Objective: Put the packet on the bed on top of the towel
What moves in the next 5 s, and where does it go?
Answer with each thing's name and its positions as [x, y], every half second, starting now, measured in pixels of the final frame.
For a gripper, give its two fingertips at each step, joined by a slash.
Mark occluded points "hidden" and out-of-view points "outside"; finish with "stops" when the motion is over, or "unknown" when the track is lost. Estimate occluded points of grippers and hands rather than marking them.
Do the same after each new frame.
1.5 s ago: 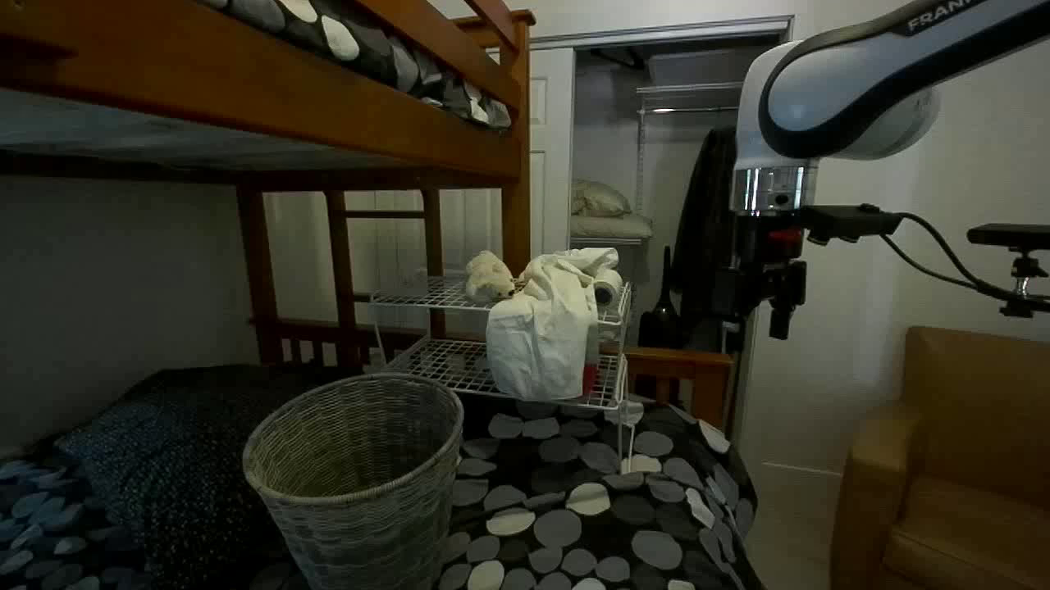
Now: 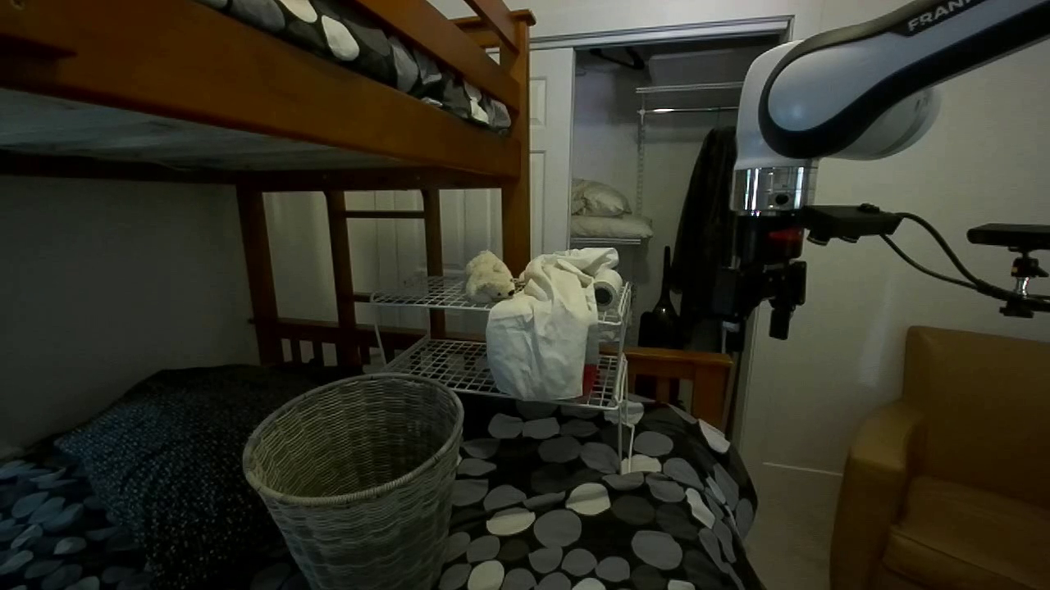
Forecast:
gripper: [776, 338]/[737, 350] [761, 341]/[722, 352] [667, 453]/[630, 475] [661, 511]/[623, 546] [647, 537]/[614, 583] outside outside outside outside outside outside

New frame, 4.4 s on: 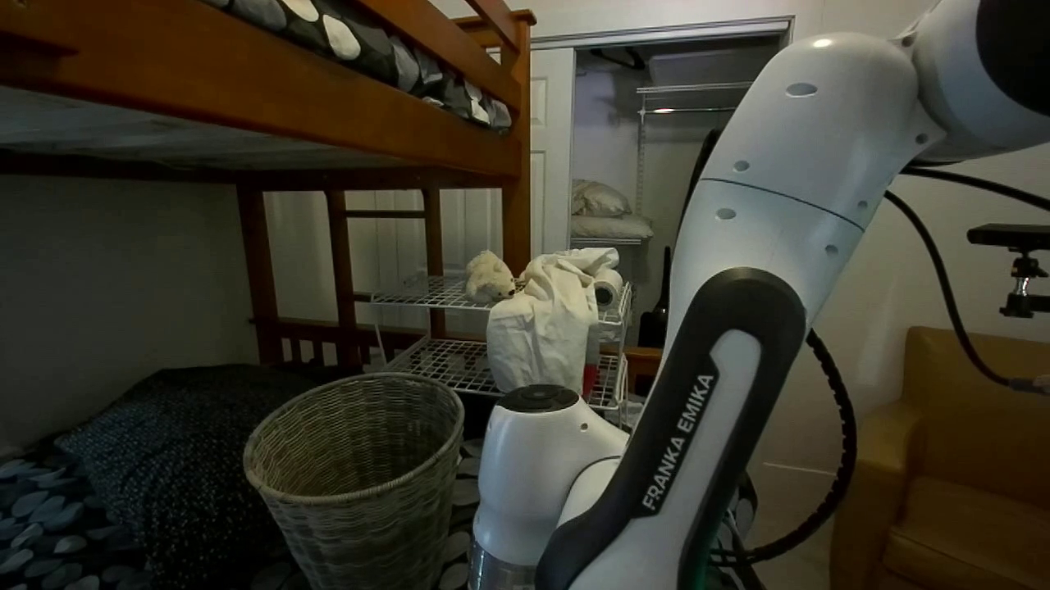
small brown packet: hidden hidden hidden [471, 575] [489, 536] [509, 450] [531, 297] [533, 258] [552, 241] [560, 254] [564, 267]
gripper: outside outside outside outside [511, 539]/[507, 540] [503, 433]/[499, 432] [534, 289]/[531, 287] [542, 257]/[539, 255] [555, 234]/[552, 232] [560, 254]/[551, 247] [579, 221]/[551, 201]

